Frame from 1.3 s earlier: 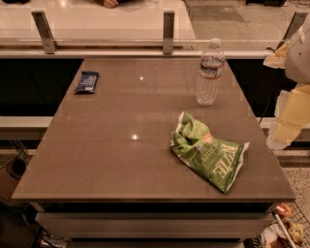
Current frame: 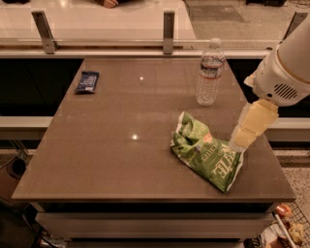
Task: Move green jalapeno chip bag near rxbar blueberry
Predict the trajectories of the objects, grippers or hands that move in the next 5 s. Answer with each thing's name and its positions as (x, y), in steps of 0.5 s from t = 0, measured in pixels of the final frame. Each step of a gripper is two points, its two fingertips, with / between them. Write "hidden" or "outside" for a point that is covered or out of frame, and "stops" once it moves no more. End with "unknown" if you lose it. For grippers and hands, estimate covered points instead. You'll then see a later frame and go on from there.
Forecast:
green jalapeno chip bag: (208, 153) (208, 153) (208, 153) (208, 151) (206, 145) (207, 143) (204, 136) (189, 114) (174, 94) (167, 88) (160, 81)
robot gripper with yellow fingers: (235, 148)/(246, 82) (219, 158)/(233, 98) (208, 168)/(221, 117) (203, 173)/(213, 131) (203, 166)/(212, 138) (205, 162)/(211, 145) (204, 153)/(209, 141) (190, 133)/(195, 121) (175, 113)/(181, 102) (169, 107)/(174, 96) (163, 100)/(168, 90)

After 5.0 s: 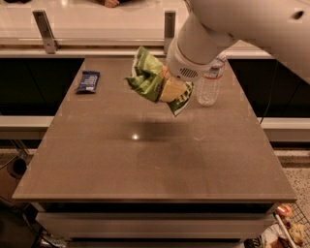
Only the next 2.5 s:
green jalapeno chip bag: (160, 81) (145, 67) (134, 58) (130, 54) (128, 53) (127, 53)
robot gripper with yellow fingers: (163, 100)/(168, 90) (149, 84)/(153, 74) (139, 73)/(141, 64) (134, 69)/(137, 60) (132, 67)/(134, 59) (131, 67)/(134, 59)

